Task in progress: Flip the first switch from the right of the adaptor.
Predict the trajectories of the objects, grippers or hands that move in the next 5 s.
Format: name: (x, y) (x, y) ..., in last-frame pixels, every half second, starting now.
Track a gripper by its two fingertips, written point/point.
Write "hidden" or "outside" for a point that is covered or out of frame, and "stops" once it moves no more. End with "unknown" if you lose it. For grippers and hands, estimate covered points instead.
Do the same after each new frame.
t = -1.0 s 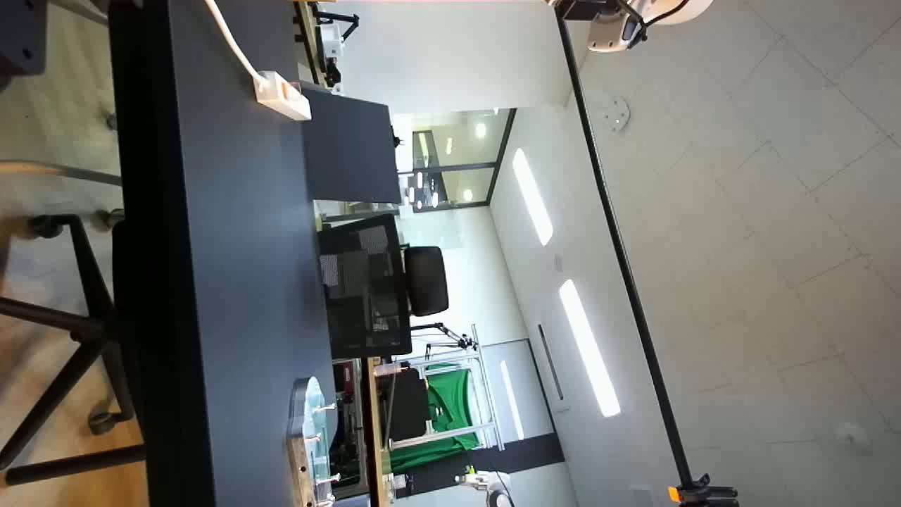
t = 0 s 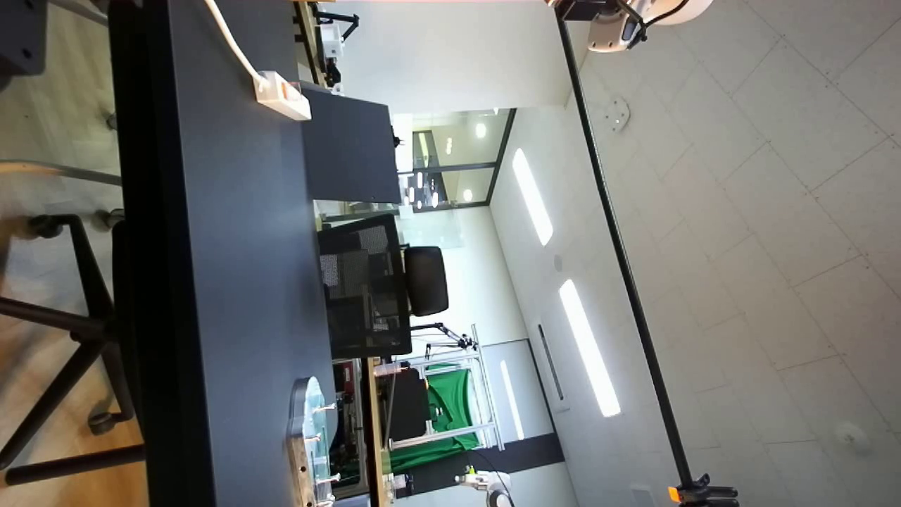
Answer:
black robot gripper: outside outside (463, 4)/(472, 69) (414, 54)/(416, 92) (408, 80)/(408, 86) (407, 82)/(407, 87) (405, 83)/(405, 88) (401, 85)/(401, 89) (355, 84)/(355, 89) (312, 78)/(312, 84) (303, 80)/(303, 86)

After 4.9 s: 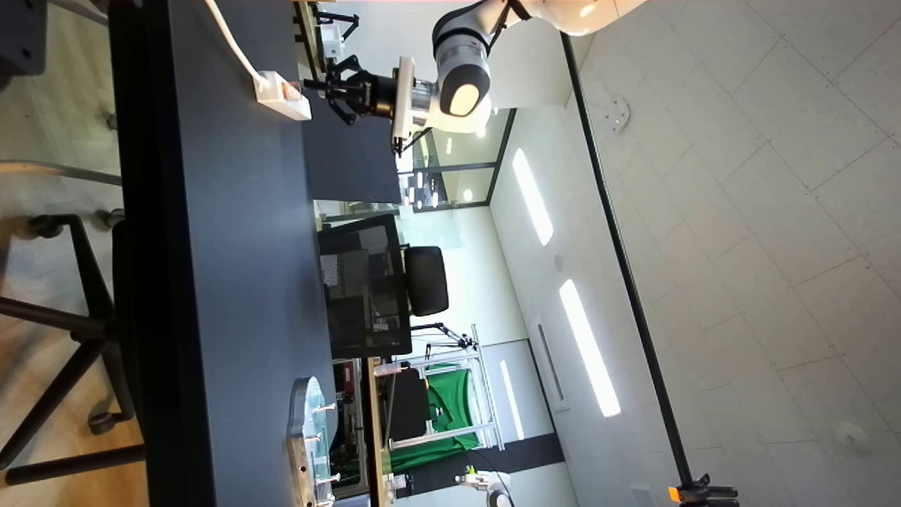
black robot gripper: (304, 80)/(304, 86) (295, 79)/(295, 85) (287, 78)/(287, 84) (283, 81)/(283, 86) (282, 86)/(282, 92) (283, 89)/(283, 94) (283, 90)/(284, 95) (283, 90)/(286, 96) (296, 73)/(298, 79) (325, 63)/(326, 78) (333, 43)/(337, 79)

